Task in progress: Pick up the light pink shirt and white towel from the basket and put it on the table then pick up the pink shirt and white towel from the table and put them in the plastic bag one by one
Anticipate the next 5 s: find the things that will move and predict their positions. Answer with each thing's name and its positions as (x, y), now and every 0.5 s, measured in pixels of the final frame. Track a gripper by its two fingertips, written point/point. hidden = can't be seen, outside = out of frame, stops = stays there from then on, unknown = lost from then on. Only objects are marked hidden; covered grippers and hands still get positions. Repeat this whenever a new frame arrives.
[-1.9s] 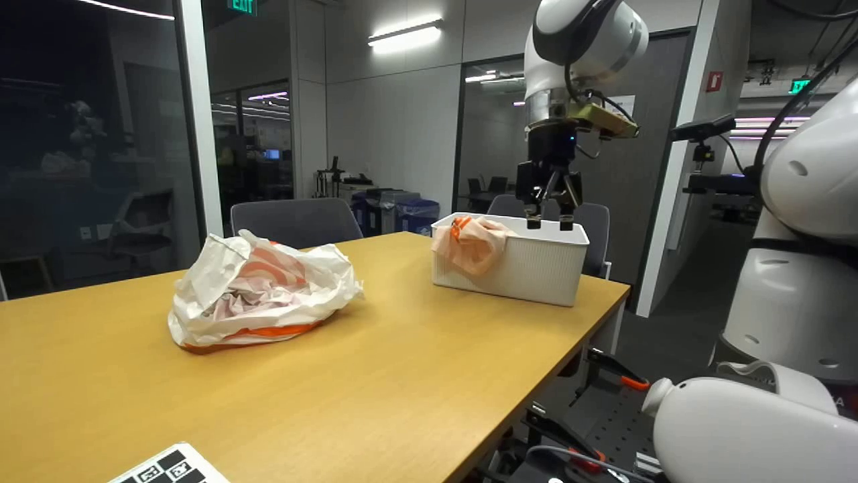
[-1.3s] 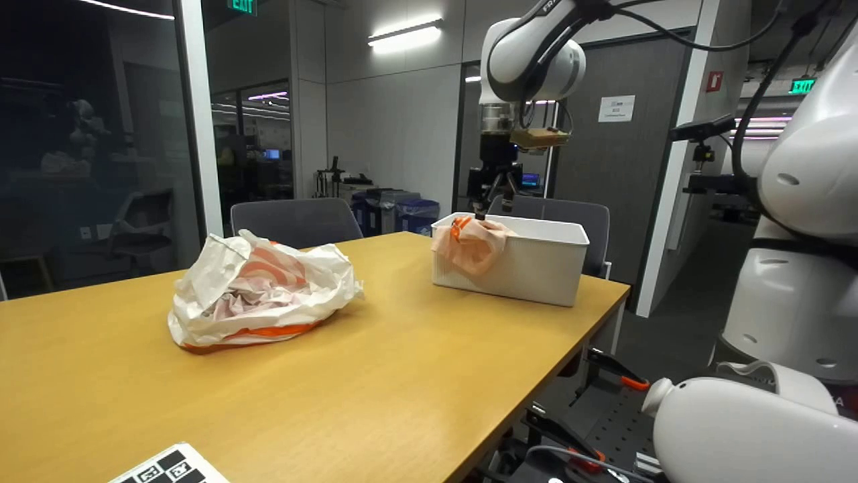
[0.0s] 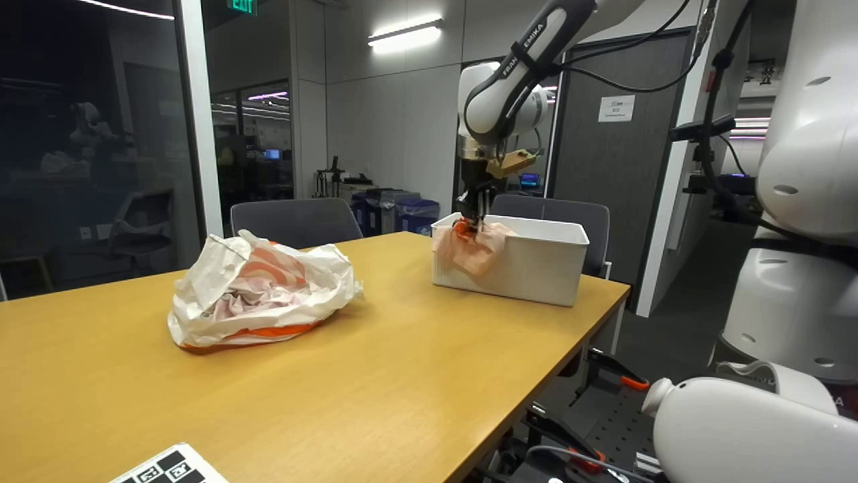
light pink shirt: (473, 247) (474, 217) (475, 187) (476, 176) (478, 235) (469, 265) (458, 290) (447, 315) (443, 320) (439, 324) (435, 326)
gripper: (479, 228)/(475, 231) (479, 192)/(477, 193) (490, 142)/(487, 143) (505, 104)/(503, 105) (502, 167)/(501, 167) (466, 248)/(465, 248) (453, 283)/(452, 285) (454, 285)/(449, 293) (449, 295)/(445, 304) (440, 328)/(439, 347) (434, 336)/(432, 352)

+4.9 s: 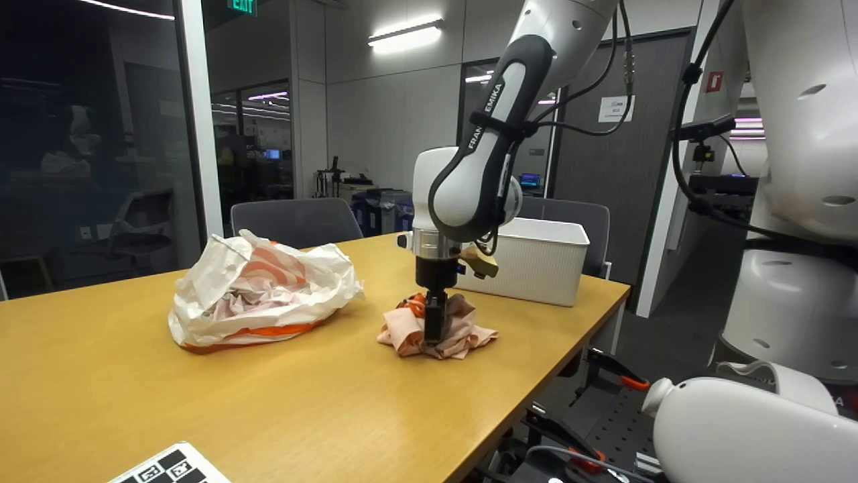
light pink shirt: (436, 327) (428, 311) (410, 265) (375, 227) (334, 234) (310, 249) (290, 264) (263, 272) (256, 275) (257, 282) (260, 291)
gripper: (435, 336)/(434, 354) (428, 329)/(425, 336) (412, 271)/(408, 278) (378, 234)/(374, 242) (332, 238)/(328, 247) (327, 257)/(324, 265) (308, 264)/(307, 273) (271, 269)/(270, 278) (258, 268)/(255, 284) (265, 252)/(260, 276) (300, 227)/(290, 246)

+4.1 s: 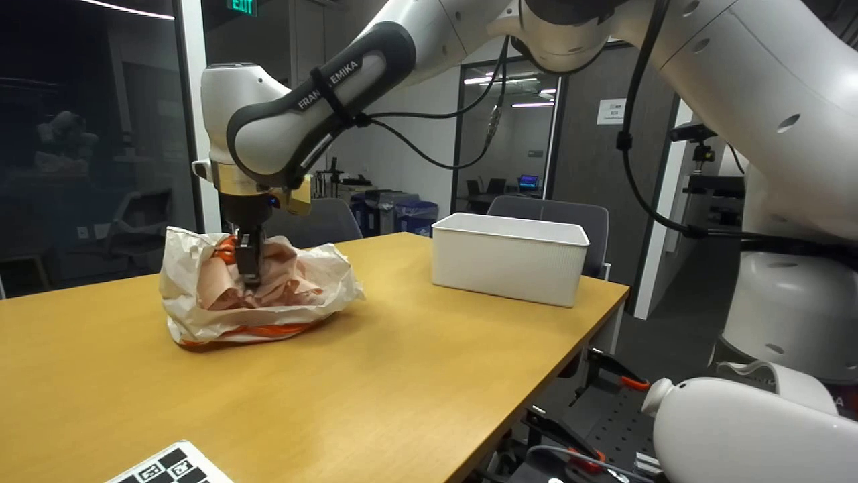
light pink shirt: (255, 275) (258, 283) (260, 292) stops
gripper: (257, 266)/(254, 284) (268, 251)/(263, 274) (307, 220)/(297, 239) (368, 195)/(351, 210) (383, 201)/(365, 216) (441, 176)/(418, 186) (489, 198)/(462, 205) (506, 239)/(479, 245) (517, 250)/(496, 256) (507, 252)/(501, 254) (494, 227)/(491, 228)

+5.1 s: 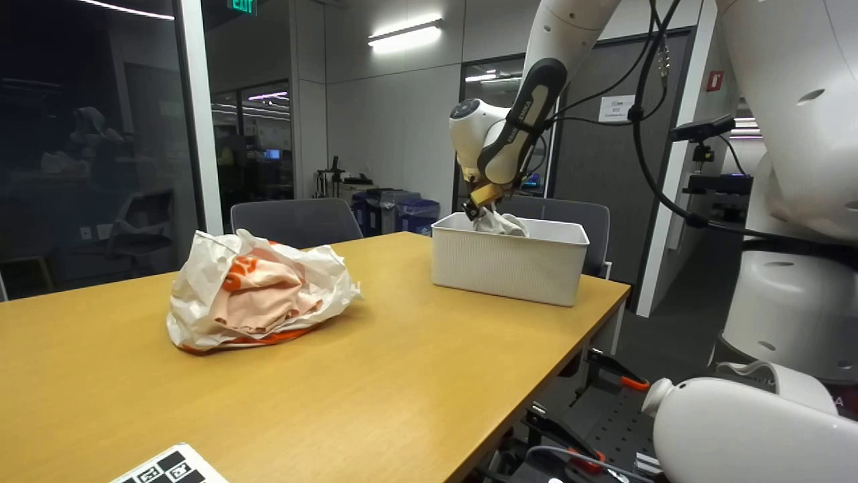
white towel: (497, 235) (476, 200) (446, 172) (431, 179) (428, 246) (419, 292) (413, 307) stops
gripper: (490, 216)/(486, 218) (482, 165)/(478, 168) (454, 130)/(449, 132) (440, 132)/(436, 133) (436, 208)/(433, 209) (425, 264)/(423, 265) (407, 293)/(405, 295) (406, 287)/(399, 298) (416, 279)/(404, 291) (410, 301)/(398, 313) (415, 307)/(405, 318)

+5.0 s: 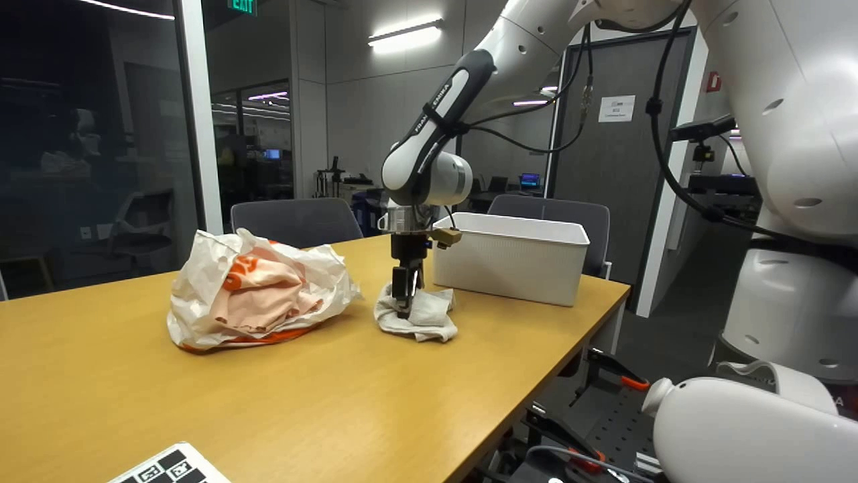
light pink shirt: (261, 295) (261, 295) (261, 295) (261, 295) (261, 295) (261, 295) (261, 295) (261, 300) (256, 308) (245, 314) (238, 314)
white towel: (416, 313) (419, 308) (401, 274) (379, 238) (339, 211) (321, 218) (303, 225) (288, 256) (297, 280) (289, 288) (282, 284)
white and orange plastic bag: (259, 291) (259, 291) (259, 291) (259, 291) (259, 291) (259, 291) (259, 291) (258, 292) (254, 296) (242, 299) (229, 301)
gripper: (415, 307)/(405, 318) (416, 309)/(411, 314) (407, 293)/(403, 297) (375, 227)/(371, 233) (334, 199)/(331, 208) (301, 180)/(299, 190) (296, 213)/(292, 222) (282, 245)/(278, 253) (292, 279)/(290, 287) (274, 287)/(274, 296) (263, 271)/(265, 281)

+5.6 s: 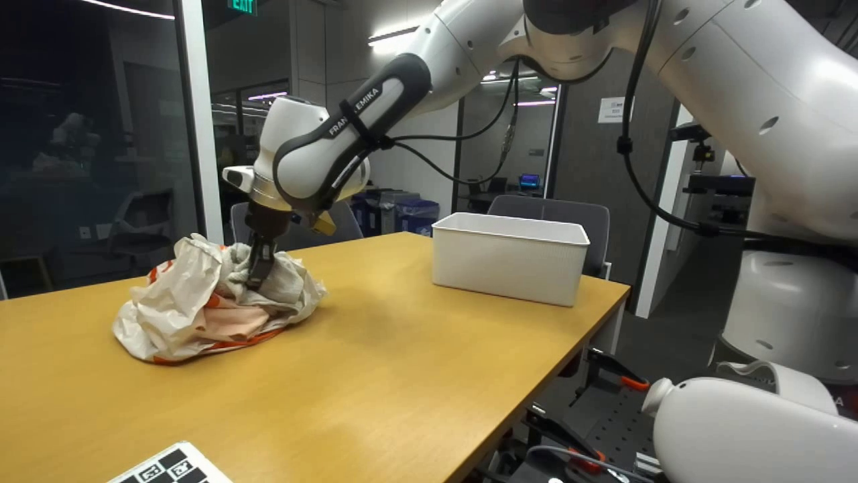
light pink shirt: (229, 314) (231, 312) (232, 311) (232, 311) (232, 311) (232, 311) (232, 311) (232, 311) (236, 310) (247, 307) (257, 305)
white towel: (272, 280) (273, 281) (272, 281) (272, 280) (272, 279) (272, 279) (272, 279) (271, 279) (272, 278) (279, 275) (287, 271)
gripper: (249, 278)/(251, 287) (263, 264)/(263, 285) (265, 251)/(261, 270) (290, 231)/(277, 246) (323, 237)/(305, 250) (333, 258)/(314, 272) (332, 265)/(312, 279) (326, 280)/(309, 293) (319, 290)/(314, 295) (321, 288)/(320, 289) (338, 262)/(337, 263)

